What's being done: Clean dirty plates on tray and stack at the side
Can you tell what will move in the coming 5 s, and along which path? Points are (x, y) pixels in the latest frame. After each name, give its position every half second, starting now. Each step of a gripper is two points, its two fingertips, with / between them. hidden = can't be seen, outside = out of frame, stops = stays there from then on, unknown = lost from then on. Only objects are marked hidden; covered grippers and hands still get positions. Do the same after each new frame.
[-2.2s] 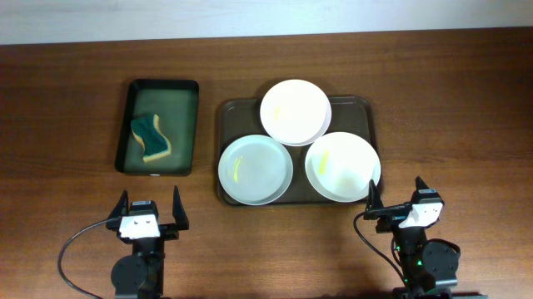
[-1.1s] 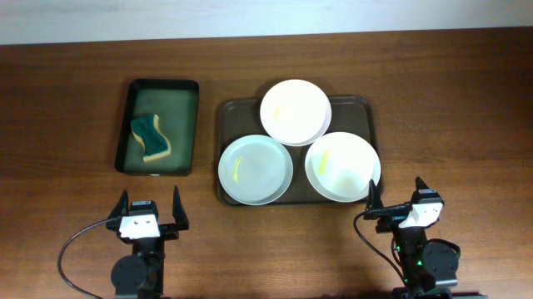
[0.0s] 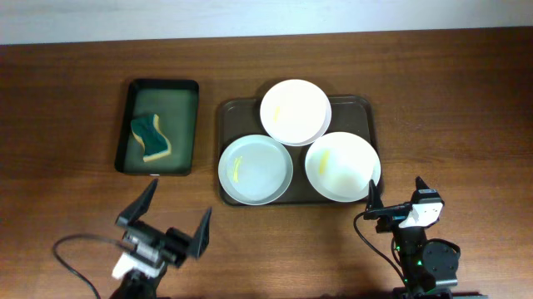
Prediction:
robot's left gripper: (155, 178)/(206, 201) (130, 145)/(185, 162) (125, 109)/(175, 113) (111, 112)/(153, 97) (124, 124)/(159, 108) (137, 136)/(163, 125) (146, 134)/(154, 130) (154, 153)/(167, 146) (141, 145)/(173, 129) (151, 126)/(152, 126) (142, 158)/(172, 145)

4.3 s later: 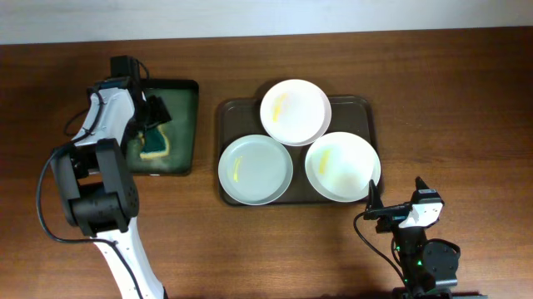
green and yellow sponge: (152, 138) (153, 137) (153, 136) (151, 135) (143, 128) (142, 104) (141, 96) (140, 91) (149, 95) (195, 128) (241, 162)
robot's left gripper: (139, 132)/(165, 120) (136, 145)/(169, 131) (159, 152)/(160, 152) (140, 140)/(160, 131) (145, 133)/(145, 133) (136, 90)/(136, 90) (149, 105)/(149, 104) (158, 125)/(159, 125) (155, 84)/(155, 84) (248, 145)/(248, 145) (257, 168)/(257, 168)

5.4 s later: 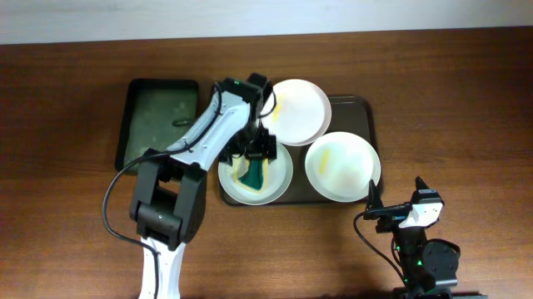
robot's left gripper: (233, 163)/(268, 162) (183, 109)/(226, 97) (153, 118)/(195, 102) (153, 118)/(195, 102) (153, 118)/(195, 102) (152, 118)/(195, 103) (165, 114)/(202, 104) (208, 152)/(236, 150) (240, 162)/(262, 165) (245, 164)/(258, 165) (248, 165)/(261, 167)
robot's right gripper: (372, 181)/(415, 178) (358, 184)/(397, 167) (360, 171)/(403, 149) (309, 124)/(326, 122) (286, 164)/(298, 163) (287, 168)/(297, 168) (291, 168)/(291, 168) stops

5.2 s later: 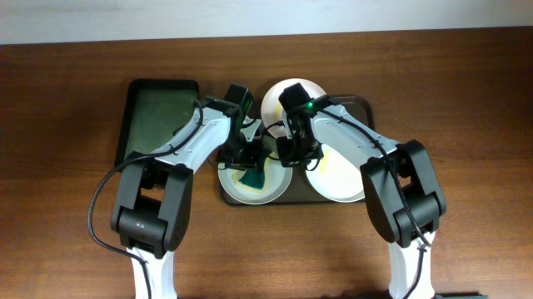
green and yellow sponge: (253, 168) (235, 167) (222, 167) (235, 167) (231, 169) (215, 158) (174, 148) (150, 148) stops
light blue plate: (255, 169) (249, 168) (245, 168) (250, 168) (251, 168) (252, 168) (265, 146) (264, 119) (260, 117) (281, 120) (355, 98)
pale green plate: (342, 167) (336, 168) (331, 169) stops
robot's left gripper: (248, 169)/(259, 170) (242, 169)/(242, 169) (207, 159)/(207, 159) (232, 151)/(232, 151) (232, 167)/(232, 167) (204, 160)/(204, 160) (166, 136)/(166, 136) (141, 144)/(141, 144) stops
robot's right gripper: (289, 165)/(289, 165) (287, 164)/(287, 164) (281, 166)/(282, 166) (285, 165)/(285, 165) (286, 165)/(286, 165) (283, 166)/(283, 166) (302, 132)/(302, 132) (285, 100)/(285, 100) (269, 92)/(269, 92) (292, 109)/(293, 109) (416, 100)/(416, 100)

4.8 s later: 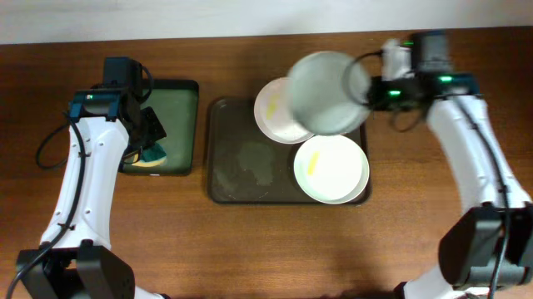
green and yellow sponge: (149, 148) (149, 148) (149, 148) (149, 148) (153, 145) (159, 139) (183, 136) (223, 145) (240, 160) (241, 159) (216, 149)
light blue plate: (329, 93) (407, 107) (408, 119) stops
pale pink plate: (290, 110) (290, 110) (290, 110) (290, 110) (278, 121) (258, 139) (246, 154) (247, 162) (250, 161) (254, 157) (252, 154)
robot's left gripper: (142, 144)/(142, 144) (142, 144)/(142, 144) (142, 142)/(142, 142) (142, 142)/(142, 142) (142, 142)/(142, 142) (144, 140)/(144, 140) (175, 128)/(175, 128) (224, 140)/(224, 140) (243, 161)/(243, 161) (243, 160)/(243, 160) (212, 143)/(212, 143)
robot's right gripper: (367, 96)/(367, 96) (439, 122)/(440, 123) (415, 108)/(429, 116) (326, 101)/(343, 103) (312, 119)/(327, 123) (302, 121)/(302, 121) (280, 153)/(281, 153) (282, 159)/(282, 159) (283, 157)/(284, 157) (289, 154)/(289, 154) (288, 155)/(288, 155)

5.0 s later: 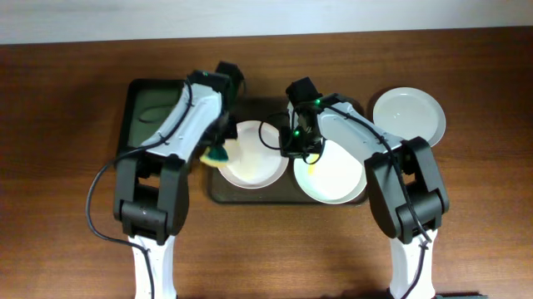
green and yellow sponge: (216, 149) (247, 135) (247, 152) (222, 154) (191, 130) (158, 131) stops
pale pink plate: (252, 154) (253, 155) (253, 155) (246, 157) (258, 149) (248, 131) (258, 119) (277, 113) (333, 103) (423, 103) (410, 118)
robot's left gripper: (212, 143)/(212, 143) (247, 130)/(247, 130) (245, 149)/(245, 149) (211, 154)/(211, 154) (182, 124)/(182, 124) (156, 128)/(156, 128) stops
robot's right gripper: (288, 155)/(288, 155) (289, 154)/(289, 154) (289, 154)/(289, 154) (282, 156)/(282, 156) (292, 143)/(292, 143) (277, 113)/(278, 113) (268, 93)/(268, 93) (282, 101)/(282, 101) (374, 92)/(374, 92) (459, 117)/(460, 117) (412, 118)/(434, 130)

